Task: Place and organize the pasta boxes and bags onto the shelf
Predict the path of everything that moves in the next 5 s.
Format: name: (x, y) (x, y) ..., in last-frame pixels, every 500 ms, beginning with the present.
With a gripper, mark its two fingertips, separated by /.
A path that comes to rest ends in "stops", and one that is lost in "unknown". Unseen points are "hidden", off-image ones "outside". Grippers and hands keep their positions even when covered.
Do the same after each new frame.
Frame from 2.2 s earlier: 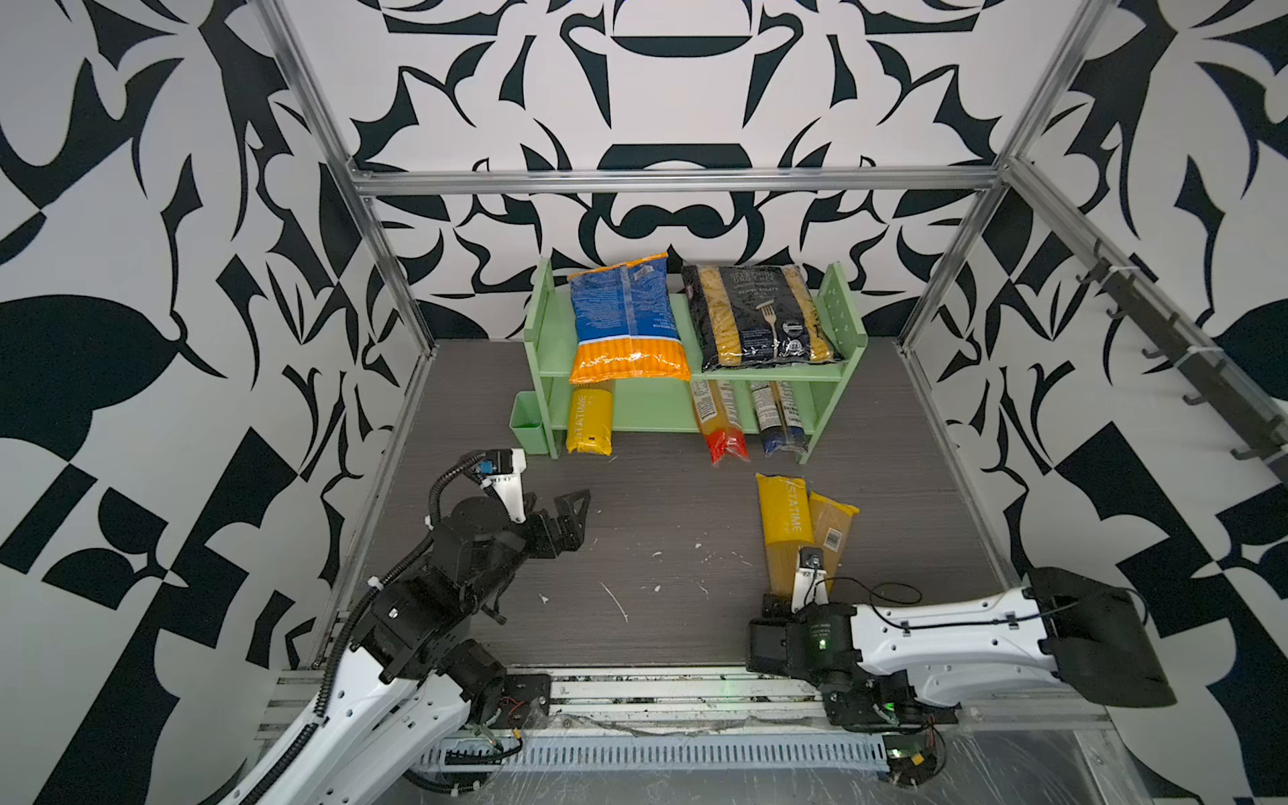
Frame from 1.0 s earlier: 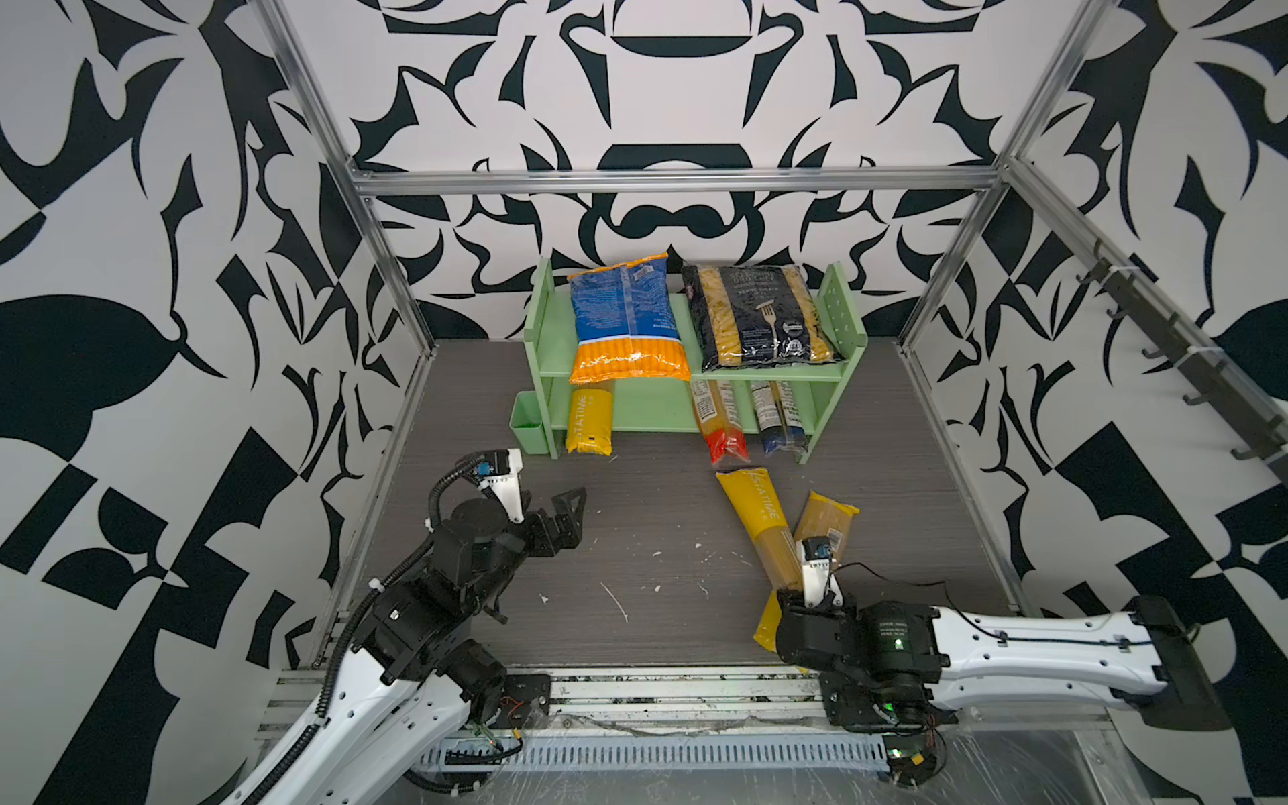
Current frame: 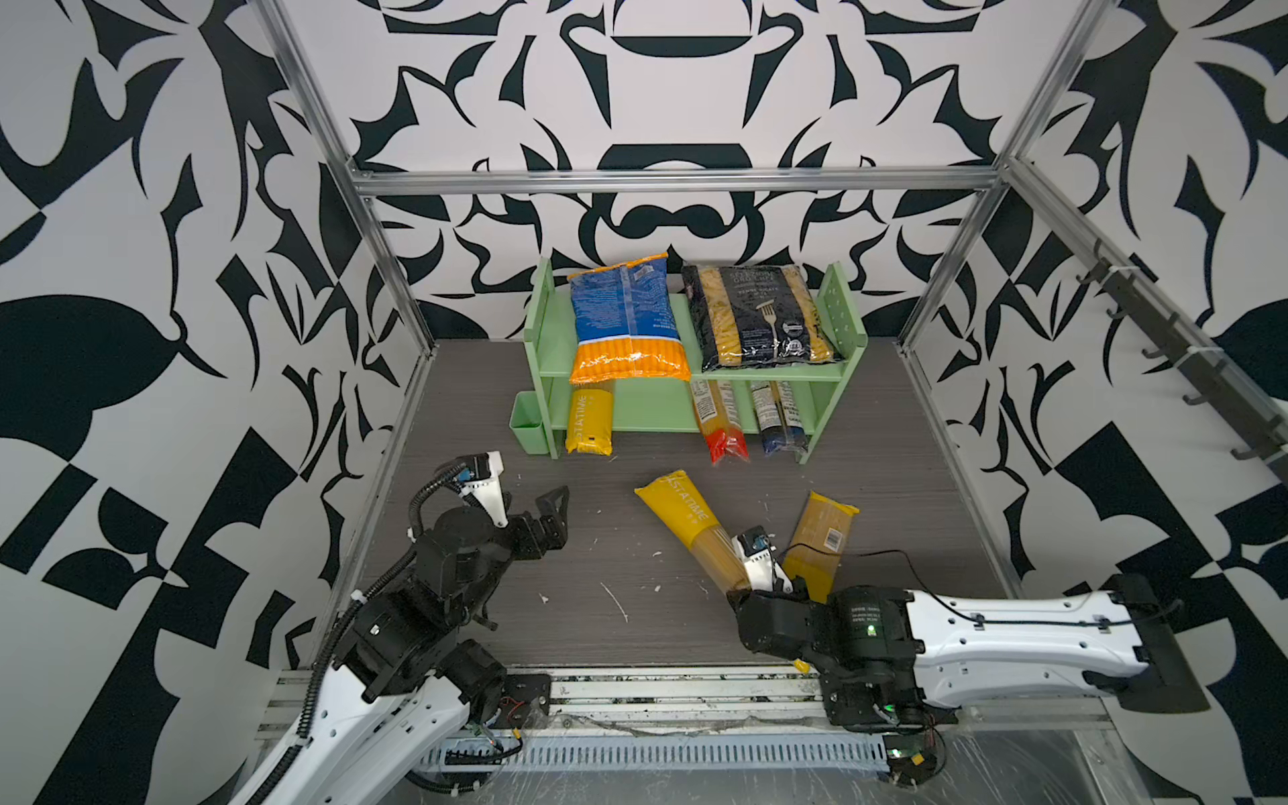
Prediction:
yellow spaghetti bag: (710, 545) (694, 519) (698, 489) (697, 460) (671, 426) (654, 407) (641, 400) (635, 397) (627, 399) stops
robot's left gripper: (512, 494)/(566, 489) (508, 489)/(564, 483) (510, 471)/(568, 468) (519, 437)/(580, 440) (502, 413)/(563, 412) (480, 411)/(543, 408) (464, 412)/(529, 408) (454, 420)/(521, 415) (443, 432)/(511, 426) (442, 437)/(509, 430) (469, 429)/(532, 423)
robot's right gripper: (730, 596)/(749, 587) (719, 577)/(738, 566) (718, 550)/(738, 540) (708, 505)/(728, 499) (681, 467)/(701, 462) (656, 444)/(674, 439) (637, 434)/(656, 430) (630, 435)/(648, 432) (614, 434)/(632, 433) (604, 452)/(636, 448) (611, 472)/(655, 463)

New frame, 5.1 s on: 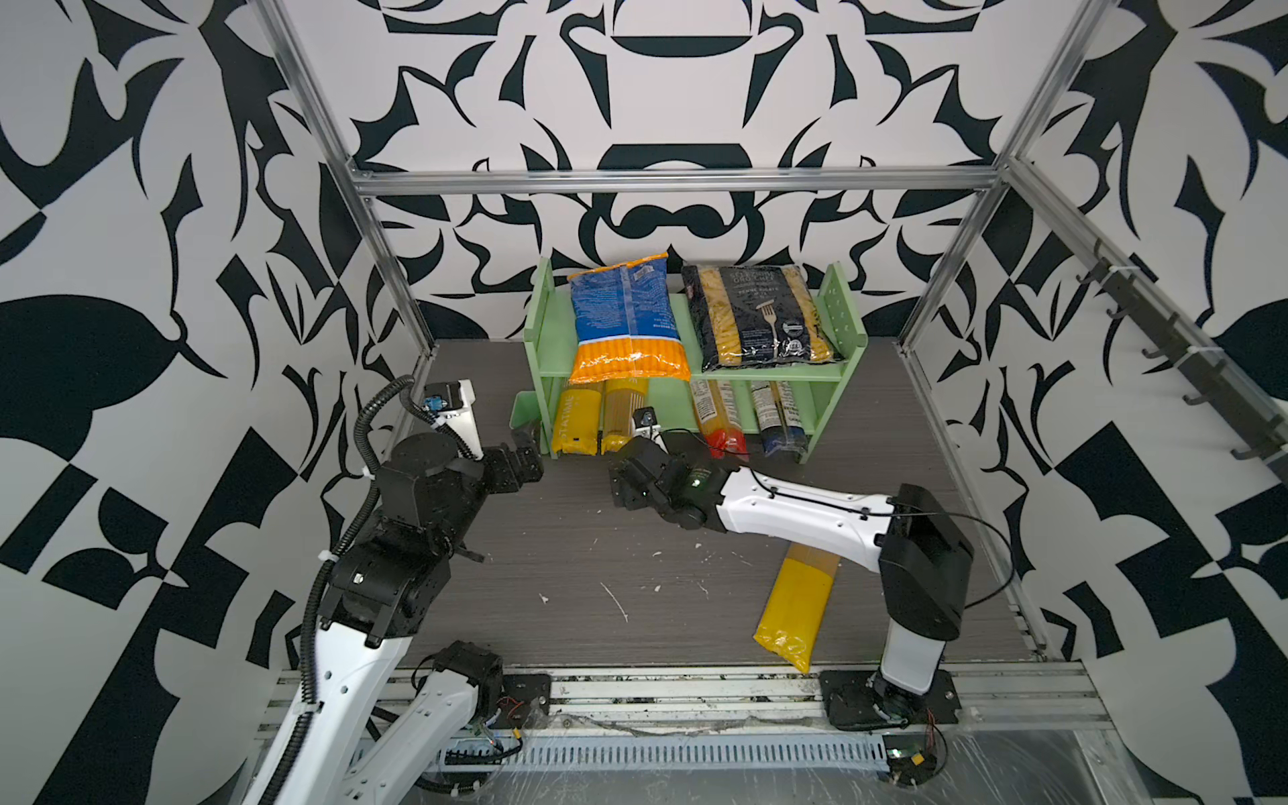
robot's left gripper: (474, 427)/(536, 421) (537, 425)/(590, 421) (648, 461)/(702, 472) (701, 505)/(755, 522) (734, 577)/(790, 605) (742, 611)/(796, 645) (763, 616)/(817, 650) (769, 617)/(822, 648) (761, 612)/(816, 636) (736, 605)/(789, 628) (738, 604)/(789, 632)
robot's right gripper: (618, 475)/(662, 466) (695, 513)/(743, 509) (802, 530)/(865, 542) (865, 532)/(933, 554) (866, 531)/(934, 550) (867, 529)/(935, 550) (875, 531)/(941, 556) (877, 535)/(942, 559) (876, 540)/(941, 563) (873, 545)/(938, 567) (874, 551)/(938, 573)

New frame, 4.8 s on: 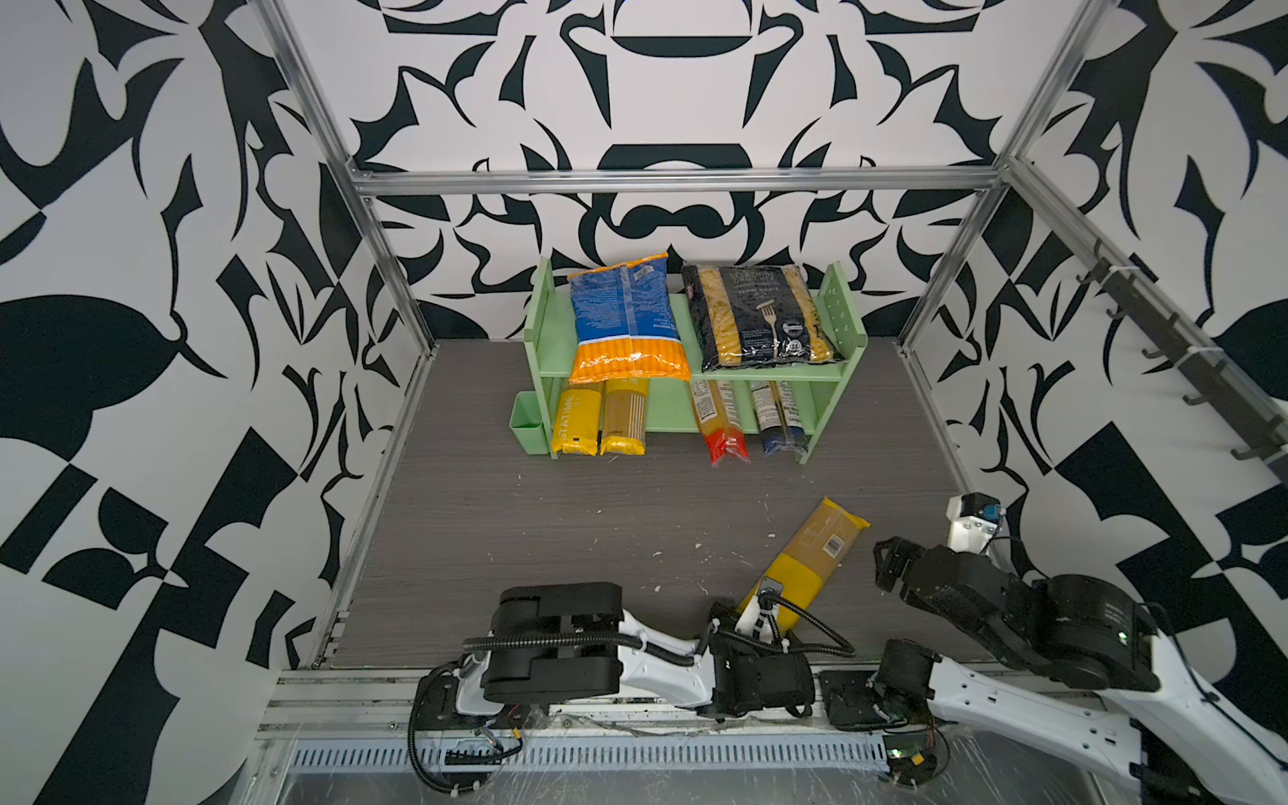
yellow spaghetti bag with barcode: (797, 574) (801, 572) (798, 573) (782, 572) (754, 570) (734, 566) (716, 555) (698, 543) (675, 530) (645, 514) (612, 497)
robot's left gripper: (734, 605)/(786, 631) (759, 611)/(789, 627) (777, 615)/(784, 618) (750, 613)/(757, 617) (730, 606)/(737, 610) (710, 604)/(717, 609) (691, 606)/(699, 611) (676, 598)/(684, 603) (641, 573)/(650, 577) (618, 548)/(628, 550) (591, 522)/(600, 523)
robot's right gripper: (875, 549)/(939, 572) (870, 551)/(935, 573) (865, 548)/(931, 569) (863, 548)/(929, 567) (842, 544)/(910, 556) (824, 535)/(891, 545) (811, 510)/(877, 520) (797, 495)/(861, 503) (798, 479)/(862, 489) (793, 474)/(856, 484) (790, 458)/(852, 468)

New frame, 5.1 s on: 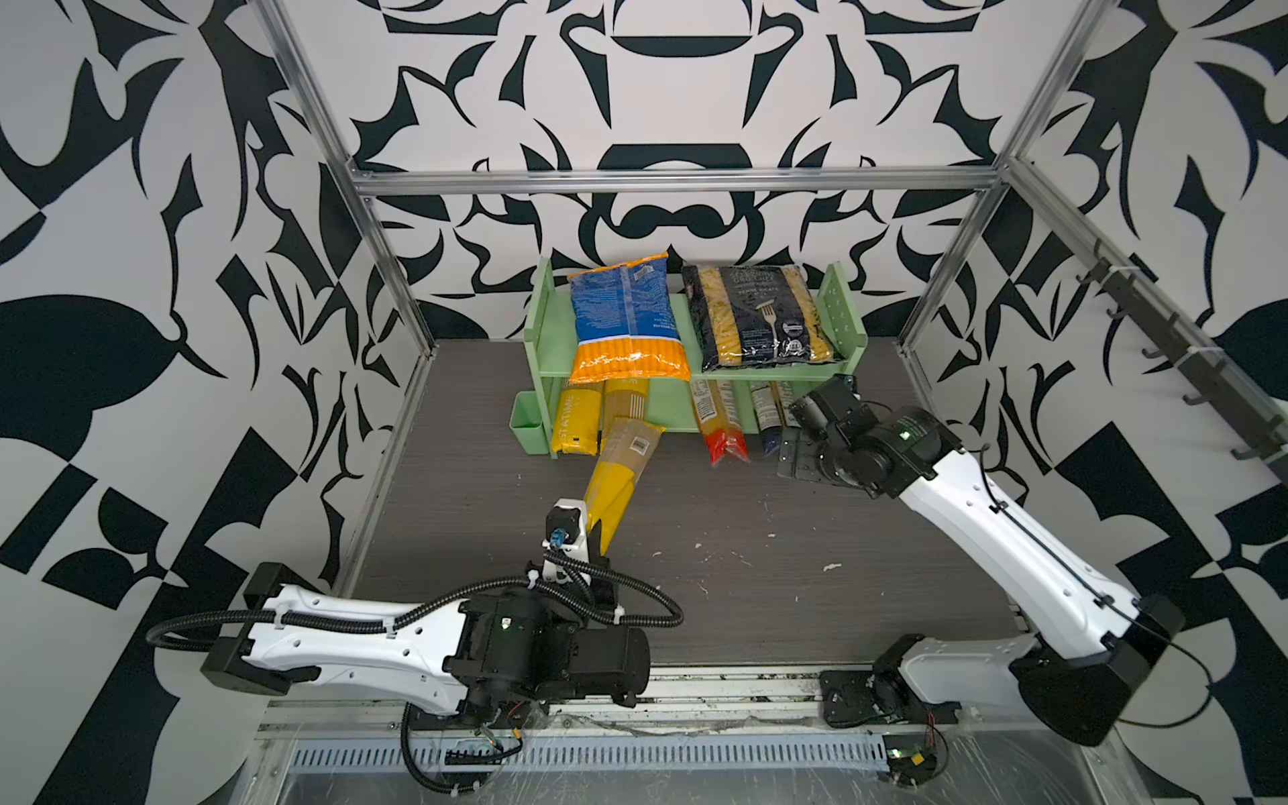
yellow spaghetti bag with barcode: (608, 495) (632, 477) (652, 433) (664, 416) (675, 406) (684, 402) stops
robot's left gripper: (589, 520)/(598, 521) (614, 500)/(623, 501) (640, 451)/(648, 452) (653, 447)/(660, 448) (673, 456)/(679, 456) (686, 432)/(693, 433) (674, 434)/(723, 438) (657, 446)/(708, 451) (566, 461)/(624, 459) (447, 502)/(511, 483) (435, 506)/(496, 484)
robot's right gripper: (790, 455)/(852, 465) (779, 443)/(837, 451) (814, 431)/(873, 444) (815, 436)/(874, 447) (820, 451)/(880, 462) (829, 454)/(890, 465) (834, 457)/(895, 468) (832, 456)/(894, 467) (815, 475)/(872, 485) (808, 486)/(862, 488) (812, 489)/(866, 485)

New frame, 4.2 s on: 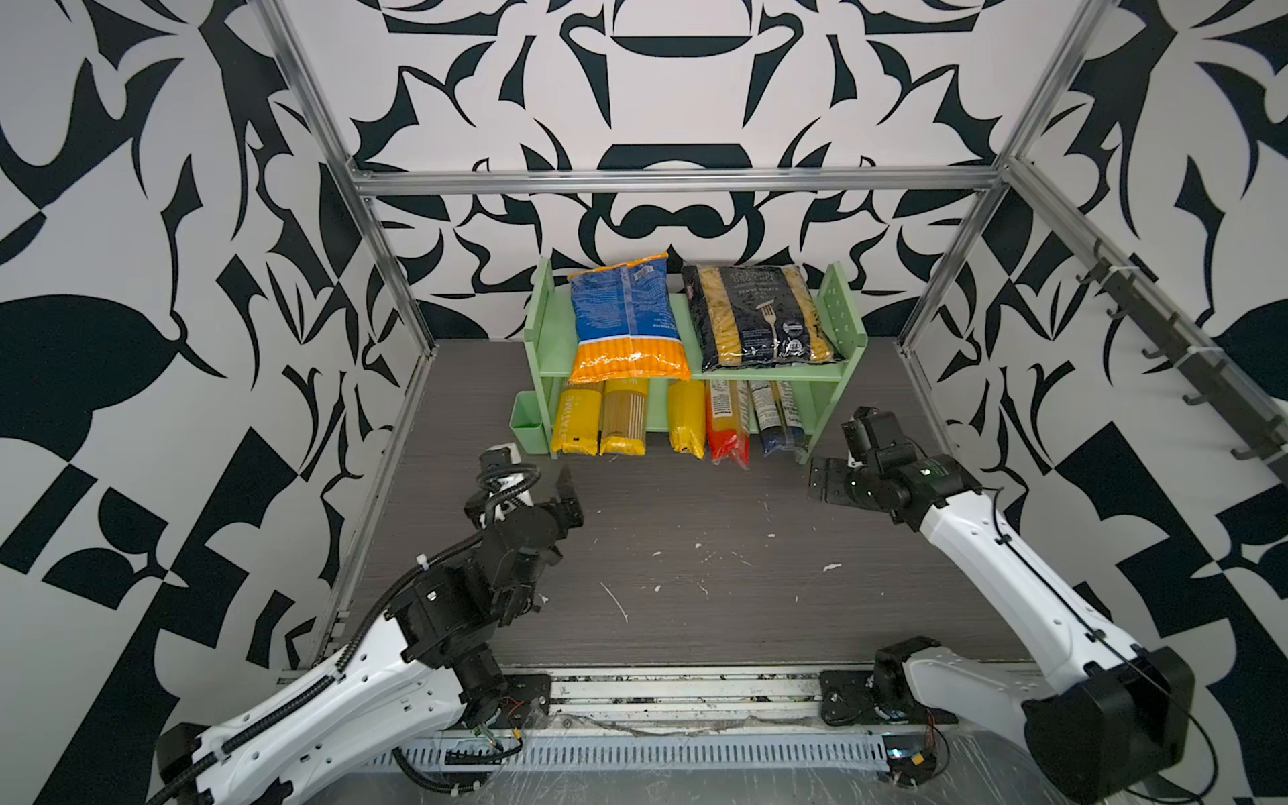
robot's left gripper: (505, 478)/(566, 468) (435, 509)/(499, 487) (428, 502)/(484, 475) (429, 485)/(480, 462) (446, 473)/(495, 456) (457, 459)/(506, 447) stops
robot's right gripper: (814, 480)/(871, 488) (810, 487)/(864, 484) (815, 487)/(869, 483) (828, 484)/(882, 486) (837, 469)/(887, 477) (808, 466)/(855, 467) stops

